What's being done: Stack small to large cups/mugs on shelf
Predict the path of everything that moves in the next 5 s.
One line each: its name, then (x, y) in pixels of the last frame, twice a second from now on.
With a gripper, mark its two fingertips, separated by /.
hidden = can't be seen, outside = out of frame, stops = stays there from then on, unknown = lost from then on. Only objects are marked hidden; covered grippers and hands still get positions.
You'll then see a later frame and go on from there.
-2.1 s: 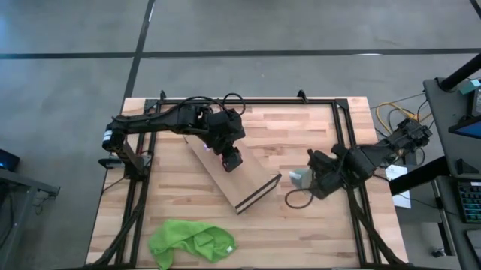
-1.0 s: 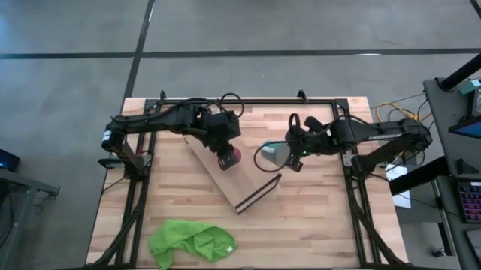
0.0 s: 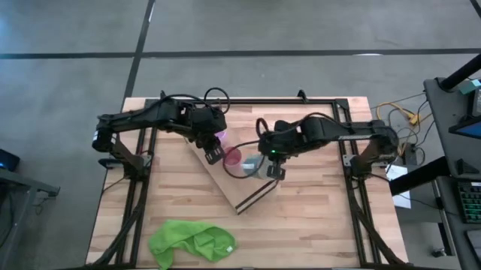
teal mug with white interior: (258, 167) (256, 170) (254, 172) (252, 172) (251, 172) (252, 173) (256, 172) (257, 174) (257, 176) stops
robot's left gripper: (220, 140)/(221, 143) (210, 139)/(211, 143) stops
robot's right gripper: (268, 154)/(268, 154) (266, 156)/(266, 155) (260, 162)/(260, 162) (258, 159)/(258, 159) (258, 160)/(258, 160) (256, 159)/(256, 159) (253, 158)/(253, 158) (251, 162)/(251, 162) (251, 164)/(250, 164) stops

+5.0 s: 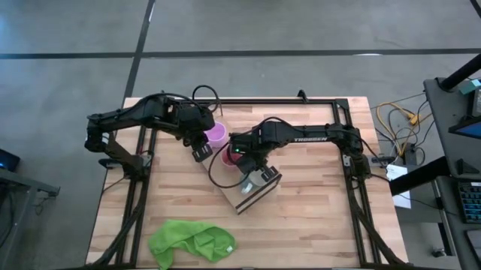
robot's left gripper: (208, 136)/(209, 140) (208, 136)/(209, 140) (208, 136)/(209, 140) (208, 136)/(209, 140) (208, 136)/(209, 140) (208, 136)/(209, 140) (208, 136)/(209, 140) (207, 136)/(209, 140) (206, 157)/(206, 157) (221, 171)/(221, 171) (221, 168)/(221, 168)
robot's right gripper: (251, 166)/(250, 166) (249, 167)/(248, 166) (249, 168)/(247, 166) (246, 169)/(245, 167) (243, 172)/(243, 172) (242, 172)/(241, 171) (240, 173)/(238, 171) (241, 171)/(239, 168) (252, 170)/(252, 169) (259, 175)/(259, 175) (261, 173)/(261, 173)

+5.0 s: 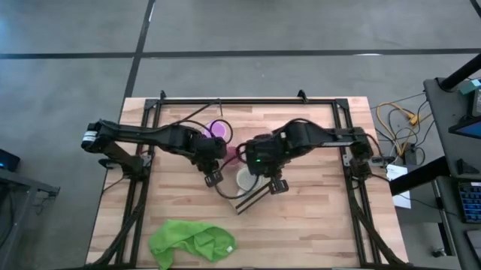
robot's left gripper: (221, 168)/(221, 168) (209, 154)/(209, 154) (198, 137)/(198, 137) (204, 132)/(204, 132) (192, 130)/(192, 130) (181, 128)/(181, 128) (178, 133)/(178, 133) (177, 135)/(177, 135) (174, 141)/(174, 141) (173, 145)/(173, 145) (174, 150)/(174, 150)
robot's right gripper: (261, 173)/(261, 173) (283, 151)/(283, 151) (281, 154)/(281, 154) (274, 140)/(274, 140) (285, 136)/(285, 136) (284, 127)/(284, 127) (289, 128)/(289, 128) (282, 124)/(282, 124) (283, 136)/(283, 136) (288, 140)/(288, 140) (295, 147)/(295, 147)

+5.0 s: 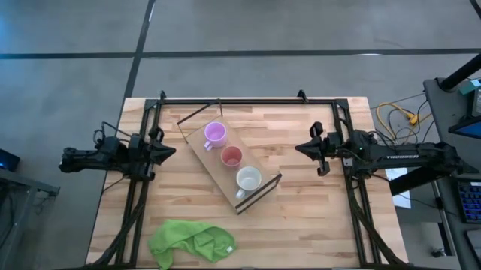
robot's left gripper: (174, 150)/(174, 150) (179, 154)/(179, 154) (183, 156)/(183, 156) (184, 156)/(184, 156) (183, 156)/(183, 156) (184, 156)/(184, 156) (186, 155)/(186, 155) (189, 157)/(189, 157) stops
robot's right gripper: (295, 147)/(295, 147) (298, 151)/(298, 151) (297, 153)/(297, 153) (297, 155)/(297, 155) (302, 155)/(302, 155) stops

